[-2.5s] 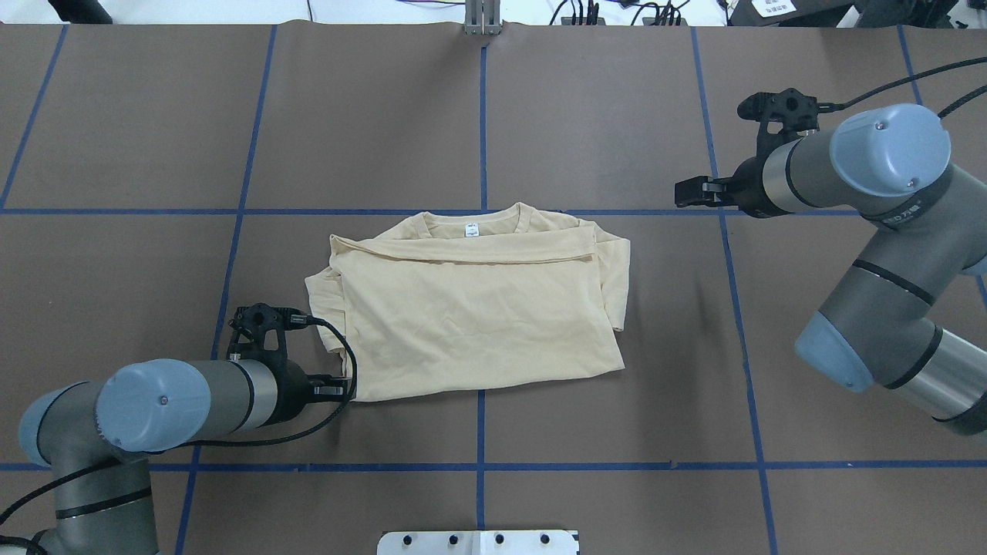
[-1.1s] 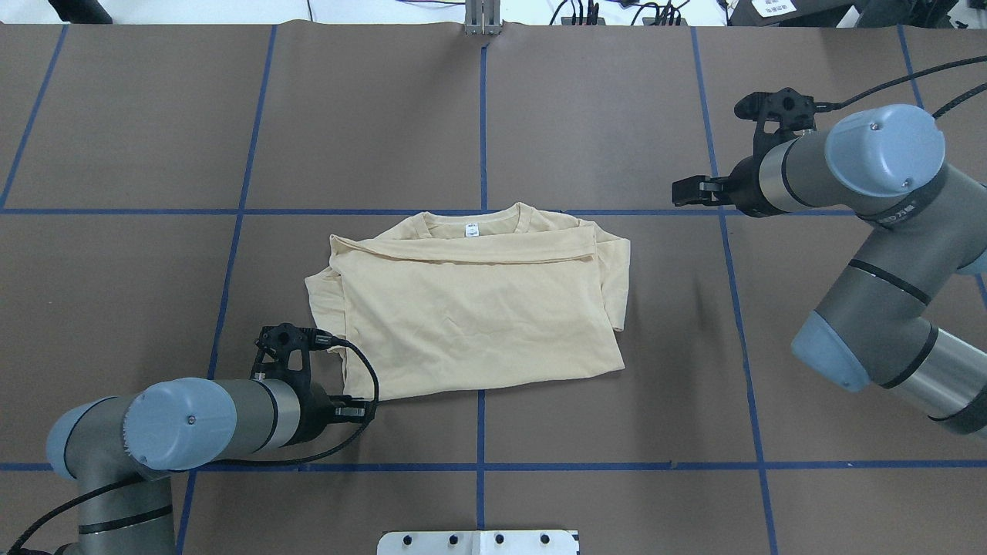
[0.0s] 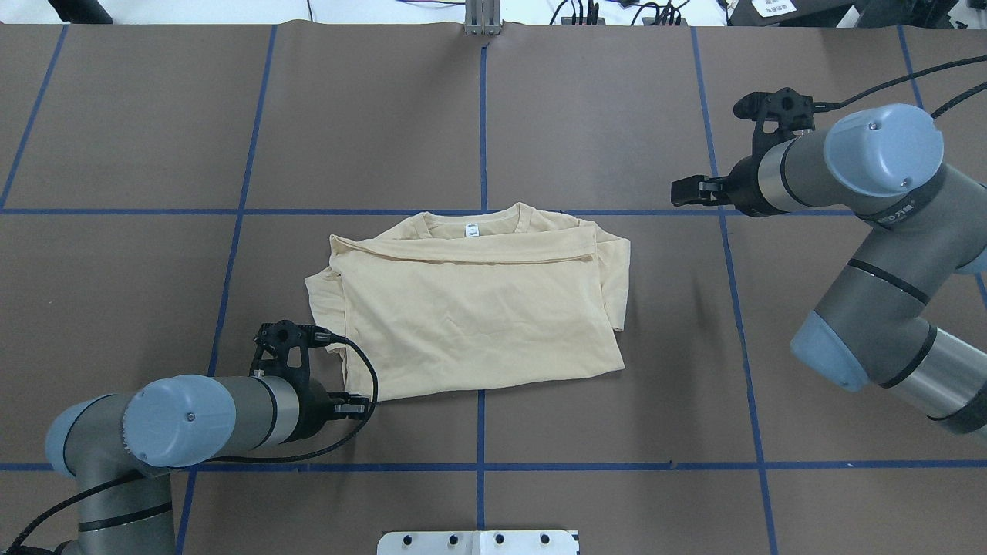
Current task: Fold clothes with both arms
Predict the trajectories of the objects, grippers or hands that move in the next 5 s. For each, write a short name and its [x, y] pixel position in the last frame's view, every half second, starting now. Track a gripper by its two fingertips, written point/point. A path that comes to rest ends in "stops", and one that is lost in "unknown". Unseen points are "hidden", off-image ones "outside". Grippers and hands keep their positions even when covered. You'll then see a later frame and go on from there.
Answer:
cream T-shirt: [470, 305] [470, 305] [470, 305] [466, 299] [436, 274] [390, 232] [383, 227] [375, 221] stops
robot's left gripper: [347, 400]/[369, 402] [346, 397]/[366, 399] [353, 396]/[355, 396] [336, 359]/[337, 359] [289, 253]/[289, 253] [301, 120]/[301, 120] [284, 86]/[309, 97] [256, 99]/[305, 122] stops
robot's right gripper: [676, 200]/[732, 203] [676, 200]/[732, 202] [676, 200]/[732, 203] [675, 201]/[731, 203] [673, 202]/[729, 205] [667, 204]/[723, 206] [641, 201]/[697, 206] [533, 199]/[588, 216] [450, 213]/[498, 237] [456, 231]/[476, 241] [462, 243]/[475, 250]

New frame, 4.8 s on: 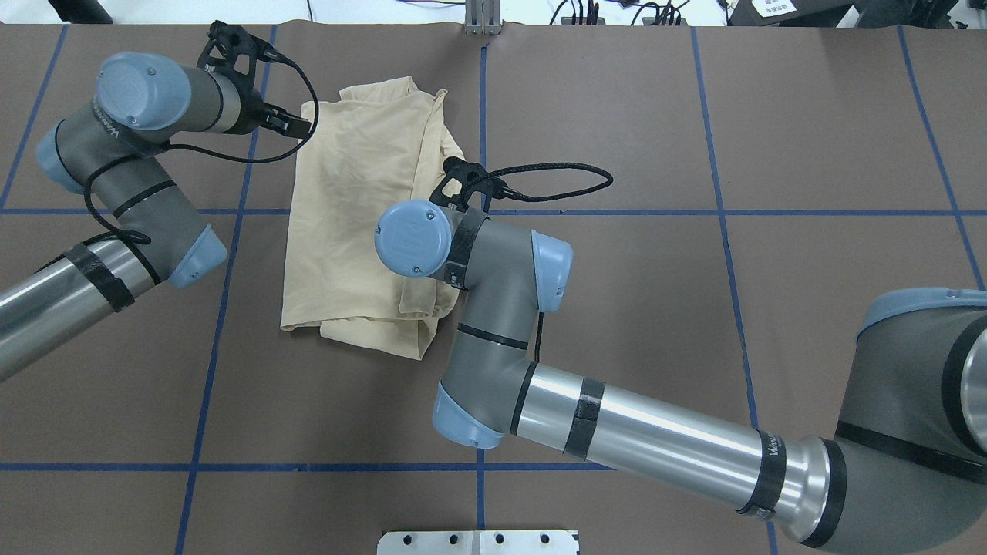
cream T-shirt: [375, 220] [375, 220] [375, 221] [380, 222] [405, 238] [448, 282] [464, 293] stops
robot's right gripper: [462, 240]/[475, 246] [461, 246]/[474, 253] [460, 253]/[472, 258] [470, 258]/[471, 258] [528, 300]/[529, 300] [553, 337]/[554, 337] [566, 334]/[567, 334] [535, 307]/[566, 316] [489, 311]/[546, 325] [475, 353]/[535, 358] [481, 373]/[538, 371]

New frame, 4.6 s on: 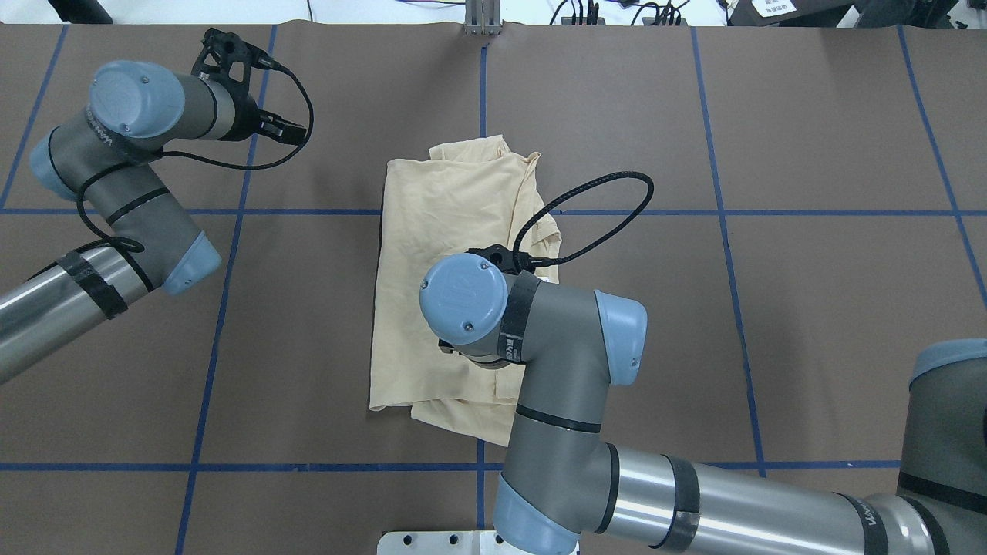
robot's right gripper: [475, 362]/[534, 366] [484, 374]/[540, 371] [494, 377]/[550, 369] [497, 378]/[553, 370] [519, 374]/[547, 370] [595, 377]/[598, 376] [601, 395]/[638, 385] [528, 350]/[587, 338] [508, 310]/[543, 304] [514, 320]/[540, 316] [522, 324]/[542, 320]

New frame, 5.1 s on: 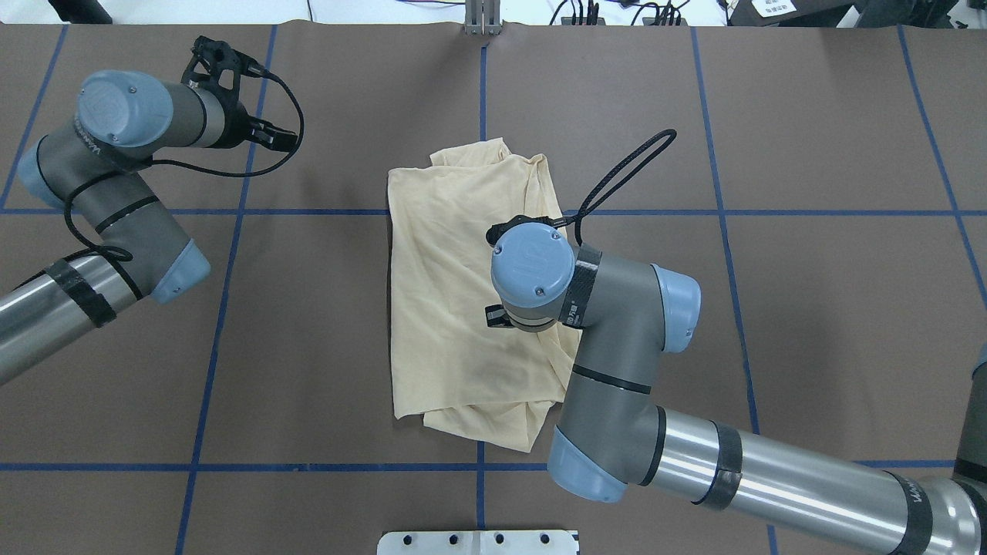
robot's left gripper: [244, 117]/[292, 139] [245, 118]/[293, 140] [248, 120]/[296, 141] [262, 129]/[309, 149] [295, 202]/[346, 216] [353, 327]/[409, 332] [378, 391]/[432, 393] [388, 400]/[429, 402] [388, 401]/[428, 403] [391, 401]/[430, 402] [397, 401]/[431, 402]
robot's right gripper: [526, 323]/[540, 321] [563, 327]/[563, 327] [580, 340]/[599, 336] [575, 298]/[636, 290] [627, 304]/[691, 296] [662, 319]/[724, 309] stops

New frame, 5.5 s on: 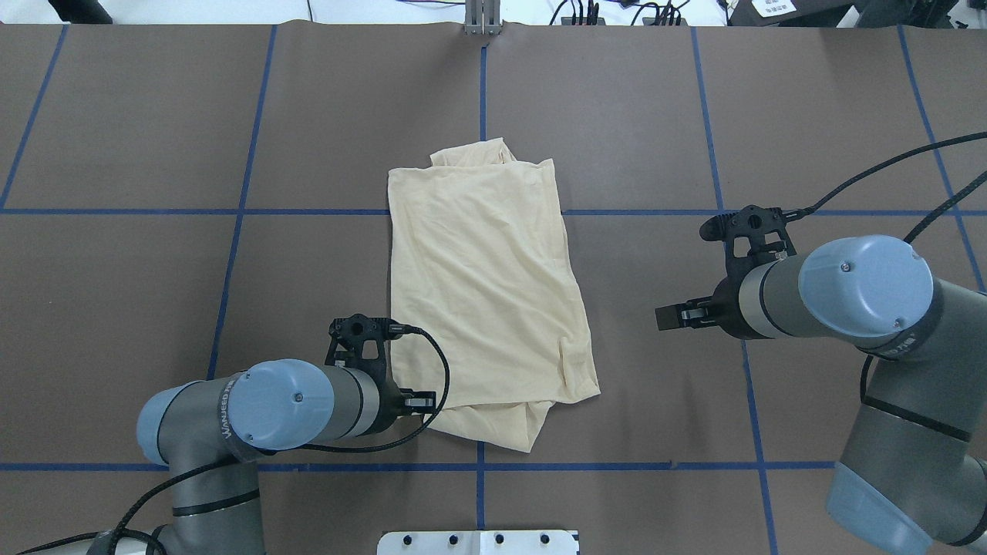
cream T-shirt: [484, 296] [484, 296] [484, 296] [484, 296] [484, 296] [484, 296] [484, 296] [484, 296] [484, 296] [485, 298] [491, 318]
robot's left gripper: [402, 401]/[428, 402] [417, 404]/[418, 404] [417, 404]/[419, 404] [417, 404]/[418, 404] [418, 404]/[419, 404] [418, 403]/[419, 403] [418, 403]/[419, 403] [418, 403]/[419, 403] [418, 403]/[419, 403] [421, 403]/[422, 403] [433, 436]/[434, 436]
robot's right gripper: [666, 319]/[727, 309] [661, 319]/[722, 309] [590, 330]/[653, 334] [536, 361]/[594, 382] [521, 370]/[567, 392] [522, 381]/[565, 404] [523, 385]/[559, 406] [523, 387]/[548, 401] [531, 389]/[535, 391] [534, 384]/[536, 385] [543, 445]/[546, 447]

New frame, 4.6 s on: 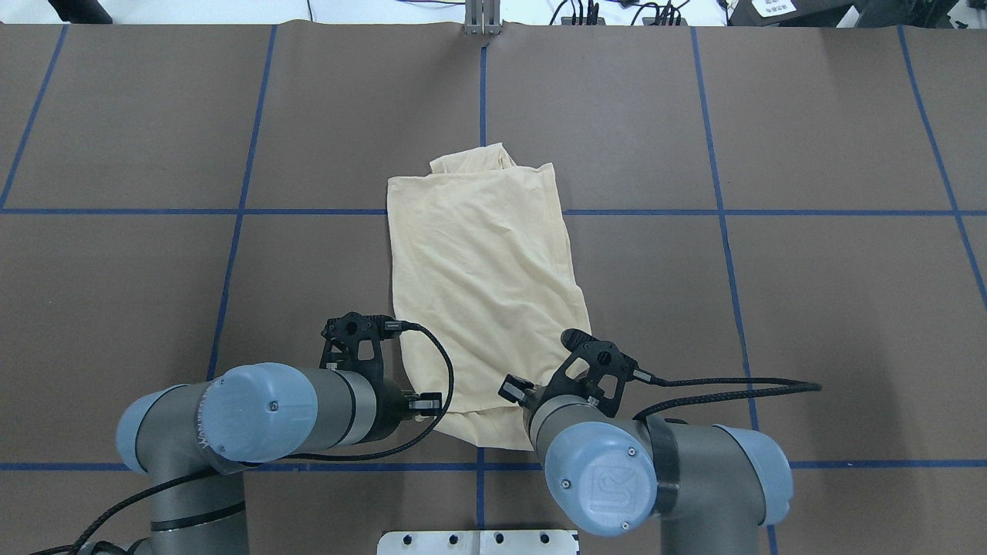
cream T-shirt: [486, 299] [491, 323] [489, 333] [485, 309] [483, 300] [475, 290] [468, 280] [464, 277] stops
robot's left gripper: [425, 405]/[427, 405] [430, 449]/[432, 449] [427, 411]/[429, 411] [420, 331]/[421, 331] [409, 274]/[411, 274] [400, 241]/[401, 241] [384, 214]/[397, 215] [325, 168]/[377, 186] [309, 159]/[361, 180] stops
robot's right gripper: [536, 395]/[539, 397] [546, 455]/[549, 457] [547, 383]/[550, 384] [541, 313]/[544, 314] [528, 271]/[531, 272] [511, 244]/[514, 245] [503, 221]/[527, 230] [467, 230]/[524, 250] [449, 288]/[496, 299] [466, 276]/[494, 281] [500, 230]/[521, 233]

